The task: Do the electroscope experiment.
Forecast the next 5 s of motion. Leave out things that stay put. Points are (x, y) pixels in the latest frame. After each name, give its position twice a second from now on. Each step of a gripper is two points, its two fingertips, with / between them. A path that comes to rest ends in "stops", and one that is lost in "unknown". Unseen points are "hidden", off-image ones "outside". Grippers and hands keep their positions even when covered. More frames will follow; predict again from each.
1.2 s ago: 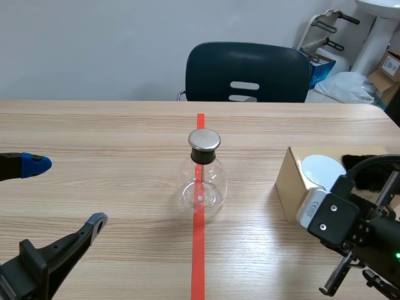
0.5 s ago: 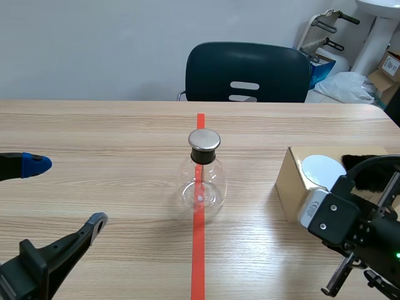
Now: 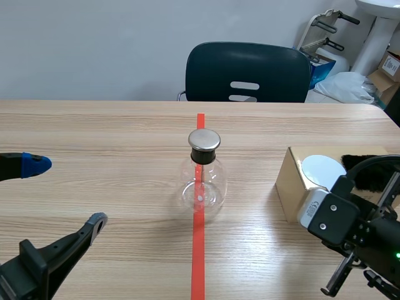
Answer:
robot's right gripper: (313, 204)/(313, 204) (313, 204)/(313, 204) (314, 202)/(314, 201) (331, 186)/(331, 186) (381, 212)/(383, 207) (399, 231)/outside (362, 239)/(391, 189) (331, 227)/(352, 181) (332, 214)/(343, 189) (336, 205)/(339, 199) (337, 202)/(337, 201)

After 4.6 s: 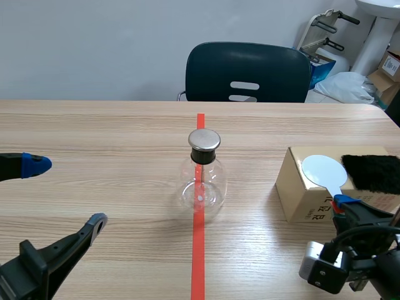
white round paddle with red-taped handle: (327, 179) (327, 179) (350, 148) (373, 118) (396, 88) hidden hidden (371, 49) (317, 73) (262, 111) (238, 129)
robot's left gripper: (47, 168)/(98, 214) (47, 168)/(98, 214) (47, 168)/(98, 214) (47, 167)/(96, 217) (49, 187)/(69, 211) (53, 177)/(53, 177) (118, 197)/(118, 197) (151, 198)/(151, 198) (154, 196)/(154, 196) stops
robot's right gripper: (337, 203)/(338, 200) (337, 202)/(337, 201) (345, 193)/(345, 192) (377, 161)/(378, 160) outside outside outside outside (325, 84)/(326, 82) (272, 133)/(272, 132) (256, 146)/(257, 145)

